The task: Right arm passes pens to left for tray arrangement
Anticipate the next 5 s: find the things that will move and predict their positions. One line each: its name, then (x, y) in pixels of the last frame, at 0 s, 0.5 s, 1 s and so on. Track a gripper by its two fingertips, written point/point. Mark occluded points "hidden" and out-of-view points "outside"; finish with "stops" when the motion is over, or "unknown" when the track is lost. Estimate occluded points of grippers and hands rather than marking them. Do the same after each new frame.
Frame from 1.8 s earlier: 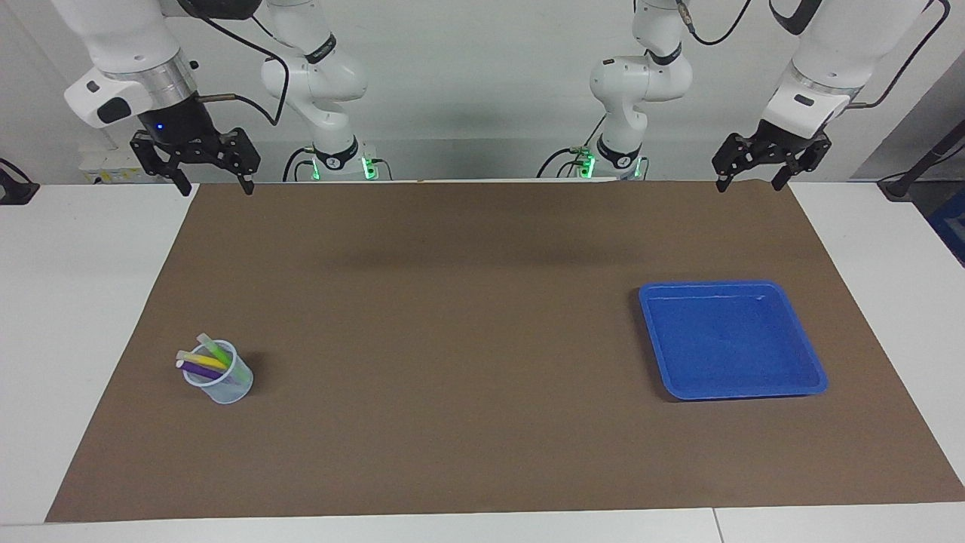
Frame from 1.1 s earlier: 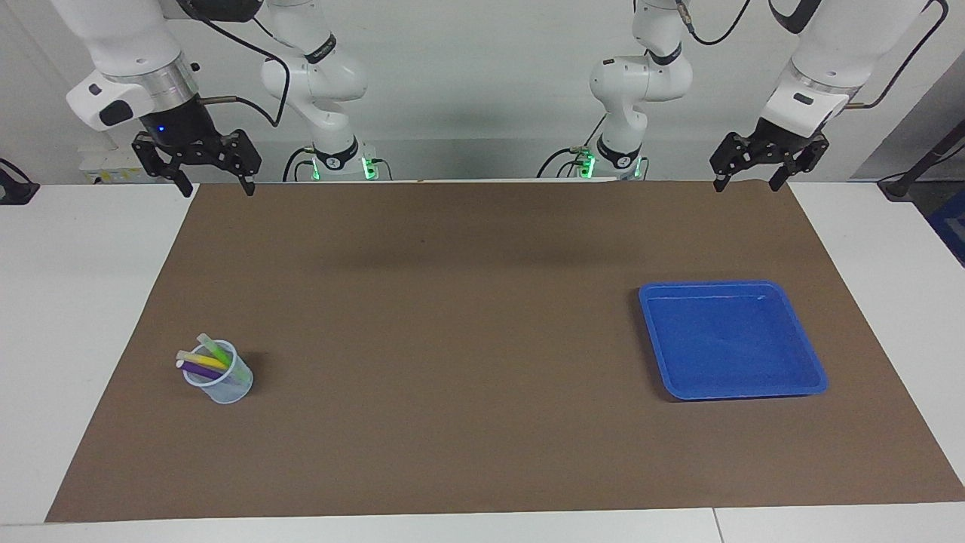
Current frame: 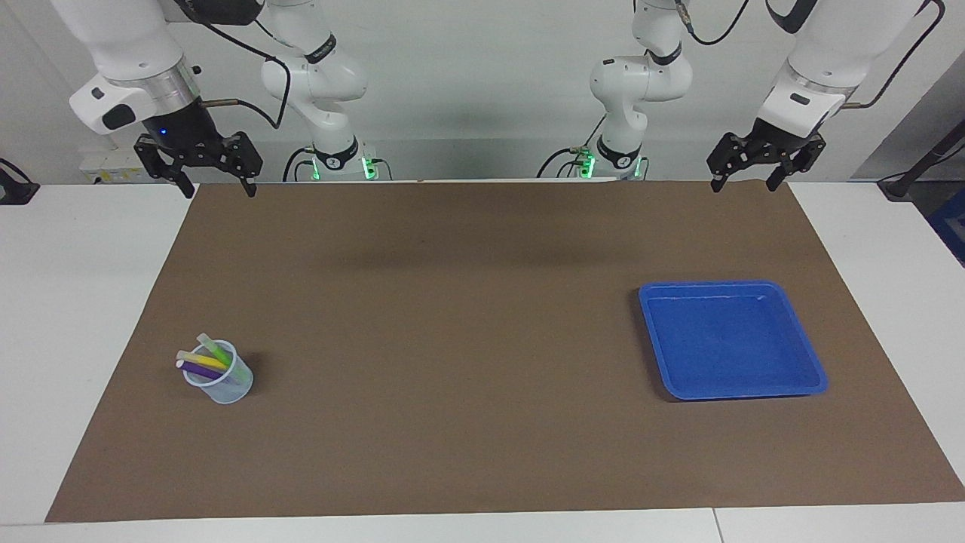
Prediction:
robot's right gripper: (193, 194)/(251, 193) (194, 200)/(251, 199) (192, 200)/(249, 199) (192, 200)/(249, 199) (186, 205)/(244, 202) (176, 244)/(229, 233) (173, 290)/(218, 274) (167, 327)/(203, 310) (178, 331)/(205, 317) (186, 334)/(212, 321) (190, 342)/(213, 330)

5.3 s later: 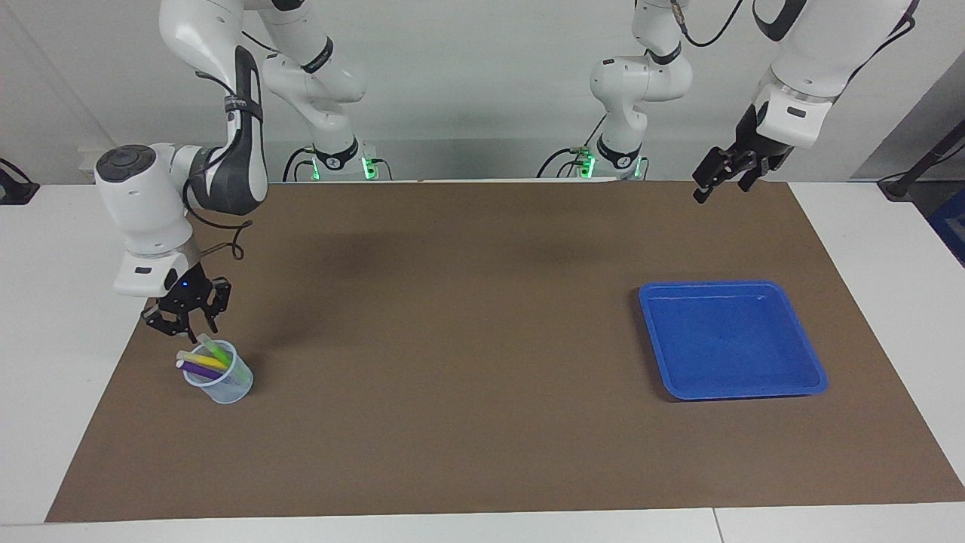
green pen: (220, 357) (220, 357) (220, 360) (219, 363) (216, 356) (232, 328) (293, 295) (385, 278) (456, 255) (491, 235) (505, 223)
robot's left gripper: (701, 199)/(743, 188) (688, 203)/(724, 188) (676, 204)/(707, 186) (666, 207)/(696, 188) (661, 206)/(690, 187) (651, 205)/(675, 184) (614, 208)/(630, 185) (560, 209)/(565, 186) (527, 213)/(518, 197) (527, 240)/(516, 225) (526, 255)/(515, 243)
robot's right gripper: (194, 342)/(213, 332) (194, 345)/(212, 337) (198, 345)/(212, 339) (200, 345)/(209, 340) (194, 336)/(203, 331) (201, 298)/(210, 293) (258, 273)/(266, 267) (350, 255)/(357, 248) (428, 227)/(434, 221) (457, 213)/(464, 206) (477, 199)/(484, 193)

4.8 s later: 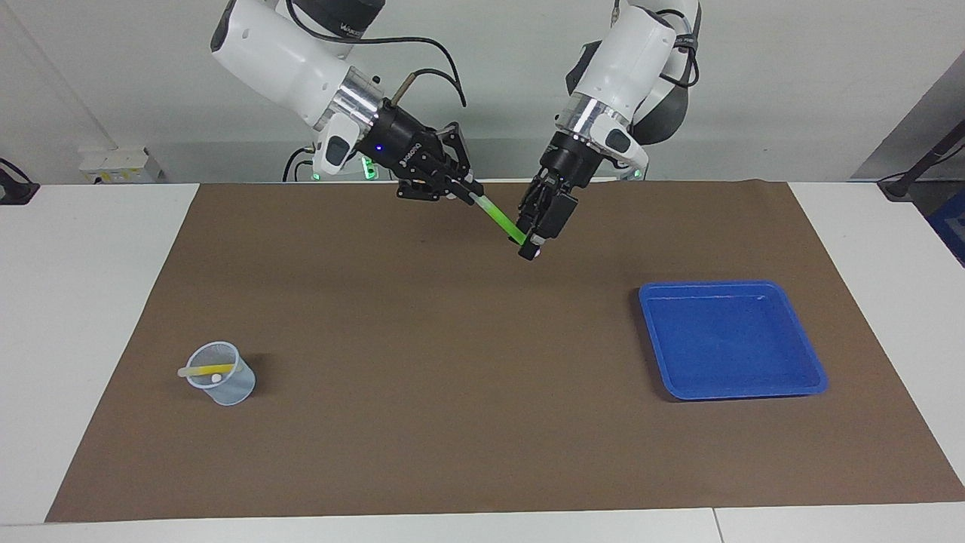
green pen: (505, 223) (505, 223) (505, 223) (505, 222) (505, 221) (505, 219) (530, 222) (579, 224) (648, 219) (694, 216) (743, 218)
robot's left gripper: (527, 256)/(515, 241) (524, 257)/(516, 246) (527, 261)/(523, 251) (525, 256)/(523, 248) (523, 251)/(522, 247) (524, 250)/(523, 246) (531, 251)/(531, 247) (594, 258)/(595, 253) (659, 251)/(662, 248) (703, 245)/(708, 243) (754, 247)/(762, 246)
robot's right gripper: (475, 200)/(481, 194) (476, 199)/(483, 193) (475, 200)/(482, 193) (476, 198)/(483, 192) (475, 198)/(482, 192) (465, 203)/(485, 185) (384, 210)/(428, 182) (231, 253)/(287, 234) (187, 332)/(238, 315) (184, 358)/(222, 344) (149, 358)/(190, 345)

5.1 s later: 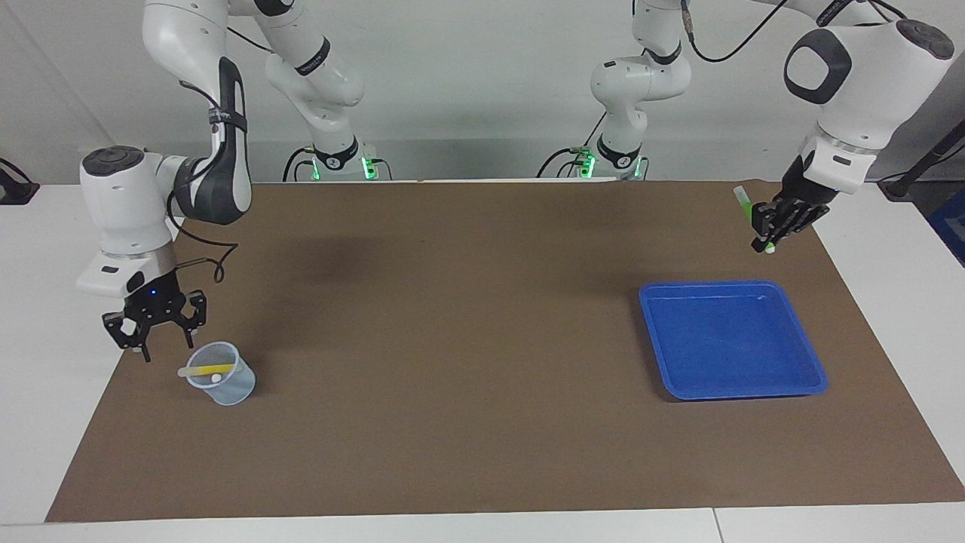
green pen: (754, 219) (780, 252) (781, 282) (784, 305) (776, 326) (769, 335) (766, 340) stops
robot's left gripper: (761, 249)/(769, 248) (789, 278)/(798, 277) (782, 308)/(790, 307) (791, 336)/(799, 334) (784, 354)/(792, 352) (775, 362)/(783, 360) (774, 362)/(786, 360) (767, 361)/(801, 356) (764, 359)/(805, 355) (767, 339)/(809, 334) (765, 299)/(808, 296)
robot's right gripper: (149, 360)/(188, 348) (157, 367)/(192, 356) (168, 375)/(201, 363) (170, 381)/(202, 370) (172, 382)/(202, 372) (176, 383)/(203, 374) (181, 381)/(197, 375) (200, 370)/(211, 365) (189, 371)/(208, 364) (208, 377)/(226, 370) (222, 382)/(239, 373)

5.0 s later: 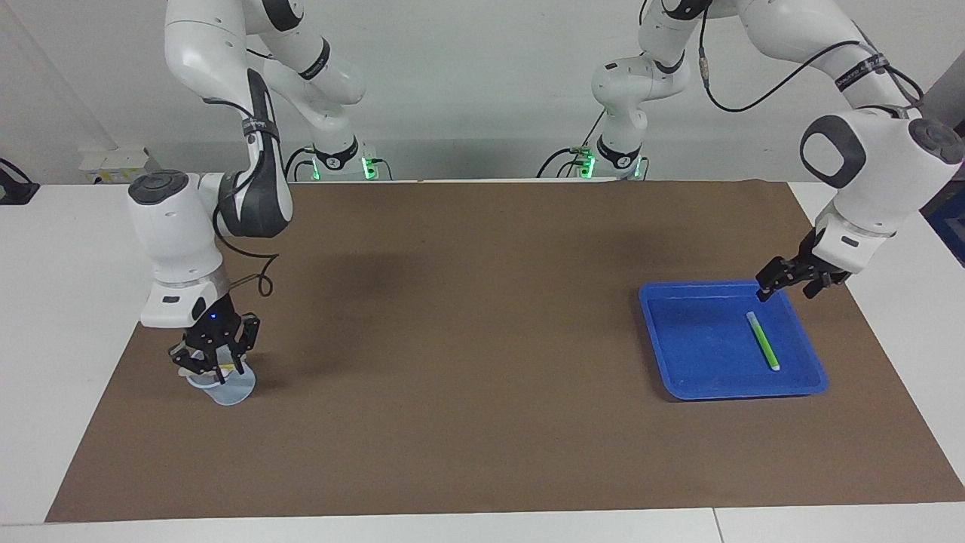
purple pen: (222, 377) (222, 377) (219, 378) (219, 379) (216, 369) (233, 329) (291, 301) (379, 279) (428, 270) (465, 261) (492, 252)
robot's left gripper: (765, 296)/(808, 293) (758, 257)/(802, 254) (744, 227)/(787, 223) (713, 217)/(754, 210) (673, 218)/(708, 206) (653, 221)/(679, 206) (618, 228)/(632, 209) (595, 230)/(597, 209) (562, 227)/(551, 206) (543, 231)/(516, 211) (534, 242)/(500, 220)
robot's right gripper: (221, 382)/(238, 373) (221, 381)/(237, 372) (218, 379)/(228, 374) (218, 379)/(227, 374) (209, 371)/(219, 366) (236, 327)/(247, 321) (290, 298)/(301, 292) (368, 274)/(380, 267) (411, 258)/(423, 251) (447, 245)/(459, 237) (474, 236)/(486, 228)

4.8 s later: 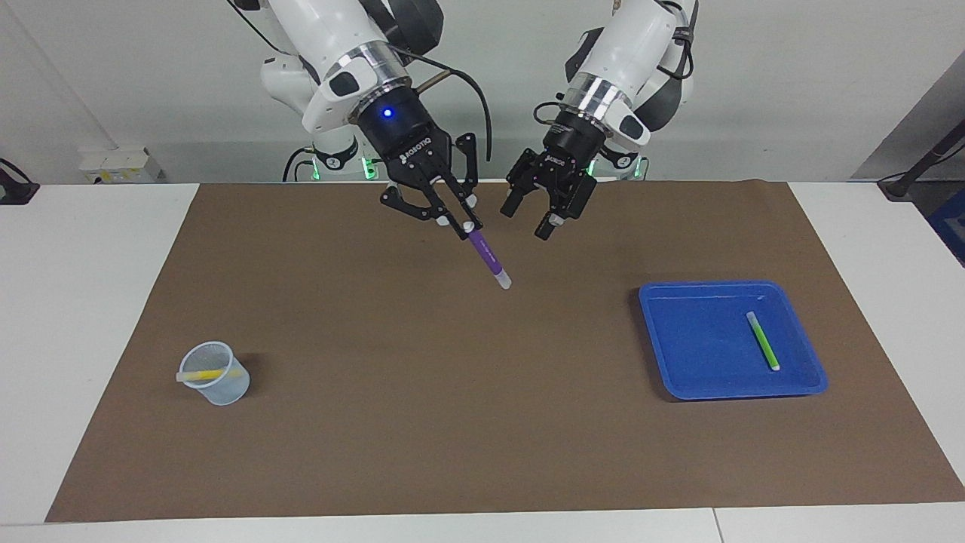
purple pen: (487, 253) (501, 248) (516, 243) (516, 242) (512, 243) stops
robot's left gripper: (541, 236)/(508, 215) (519, 264)/(487, 240) (520, 268)/(487, 244) (520, 277)/(491, 255) (554, 273)/(527, 252) (534, 271)/(514, 251) (528, 267)/(512, 250) (522, 265)/(508, 250) (523, 265)/(517, 258) stops
robot's right gripper: (467, 238)/(479, 230) (485, 232)/(496, 224) (500, 229)/(511, 221) (504, 227)/(514, 219) (497, 231)/(507, 224) (496, 231)/(507, 223) (496, 229)/(507, 222) (496, 229)/(507, 221) (497, 228)/(507, 221) (493, 226)/(510, 215) (450, 232)/(504, 196)

